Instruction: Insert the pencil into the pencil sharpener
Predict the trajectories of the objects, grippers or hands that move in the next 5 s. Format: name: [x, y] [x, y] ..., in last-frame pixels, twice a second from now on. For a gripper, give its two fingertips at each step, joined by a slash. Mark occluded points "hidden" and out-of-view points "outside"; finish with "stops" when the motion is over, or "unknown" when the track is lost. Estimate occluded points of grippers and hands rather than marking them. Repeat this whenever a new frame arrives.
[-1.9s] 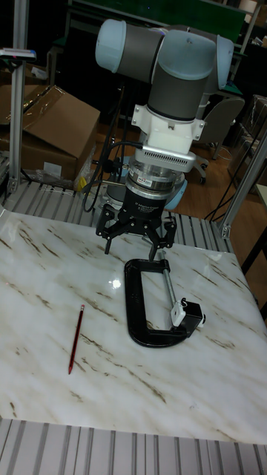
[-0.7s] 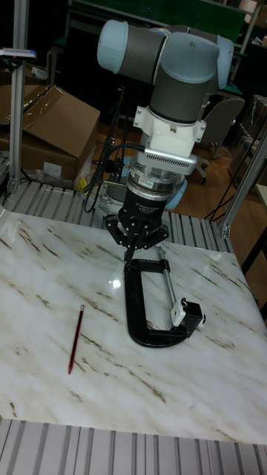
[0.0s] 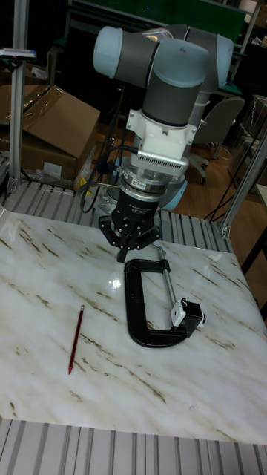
black two-finger gripper: [119, 261]/[122, 262] [115, 263]/[119, 264] [112, 264]/[115, 265] [107, 265]/[110, 265] [100, 269]/[105, 270] [79, 297]/[91, 299] [70, 313]/[86, 315] [69, 317]/[84, 319] [68, 321]/[84, 324] [69, 323]/[84, 326] [69, 325]/[82, 328]

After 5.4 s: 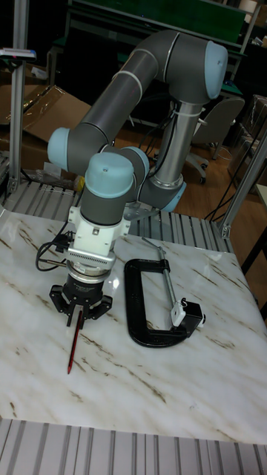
red pencil: [75, 339] [75, 339] [75, 339] [75, 336] [89, 323] [103, 310] [117, 305] [124, 307] [128, 310] [130, 307] [131, 305]
black two-finger gripper: [68, 326]/[81, 329] [70, 326]/[81, 329] [72, 327]/[81, 329] [75, 325]/[81, 326] [84, 313]/[89, 312] [93, 300]/[97, 298] [103, 299]/[106, 295] [109, 305]/[112, 300] [114, 310]/[115, 306] [115, 307]/[116, 303] [117, 305]/[118, 300]

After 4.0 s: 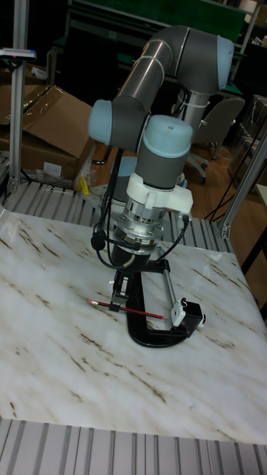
red pencil: [128, 310] [130, 307] [131, 305] [133, 303] [134, 305] [136, 307] [137, 308] [138, 306] [138, 305] stops
black two-finger gripper: [114, 310]/[115, 306] [115, 307]/[116, 303] [117, 305]/[118, 300] [118, 303]/[119, 298] [120, 305]/[121, 300] [122, 307]/[123, 302] [123, 308]/[125, 303] [124, 306]/[125, 301] [124, 304]/[125, 300] stops

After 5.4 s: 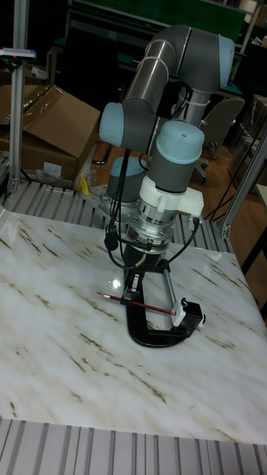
red pencil: [139, 304] [139, 305] [138, 306] [140, 306] [144, 305] [147, 305] [149, 305] [151, 305] [153, 307] [149, 312] [144, 317]
black two-finger gripper: [125, 303]/[126, 299] [125, 304]/[126, 300] [124, 305]/[125, 300] [126, 305]/[127, 300] [130, 304]/[131, 299] [133, 304]/[134, 299] [135, 304]/[136, 299] [138, 304]/[139, 299] [138, 307]/[140, 299] [132, 311]/[134, 298] [124, 315]/[126, 296]

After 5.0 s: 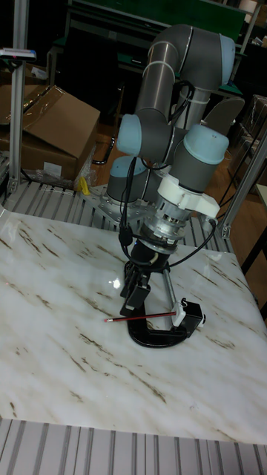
red pencil: [144, 317] [144, 317] [144, 317] [144, 317] [144, 317] [144, 314] [144, 310] [145, 308] [145, 307] [145, 305] [146, 304]
black two-finger gripper: [124, 315]/[126, 296] [128, 318]/[129, 299] [132, 321]/[133, 303] [135, 323]/[135, 306] [138, 326]/[137, 309] [138, 321]/[138, 308] [138, 314]/[138, 307] [138, 310]/[139, 305] [139, 308]/[140, 303] [140, 307]/[141, 302] [140, 306]/[142, 301]

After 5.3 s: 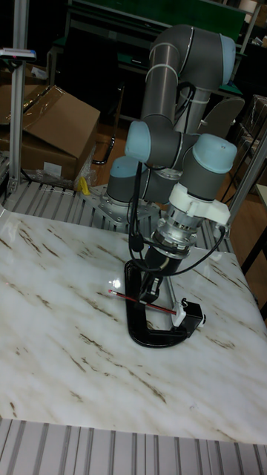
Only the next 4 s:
red pencil: [146, 303] [146, 308] [146, 312] [146, 316] stops
black and white pencil sharpener: [188, 317] [188, 319] [188, 321] stops
black two-finger gripper: [141, 305]/[142, 301] [141, 314]/[142, 303] [141, 323]/[143, 306] [138, 328]/[139, 307] [121, 314]/[123, 302] [104, 301]/[106, 296] [88, 288]/[91, 286] [85, 282]/[88, 282] [88, 282]/[92, 283]

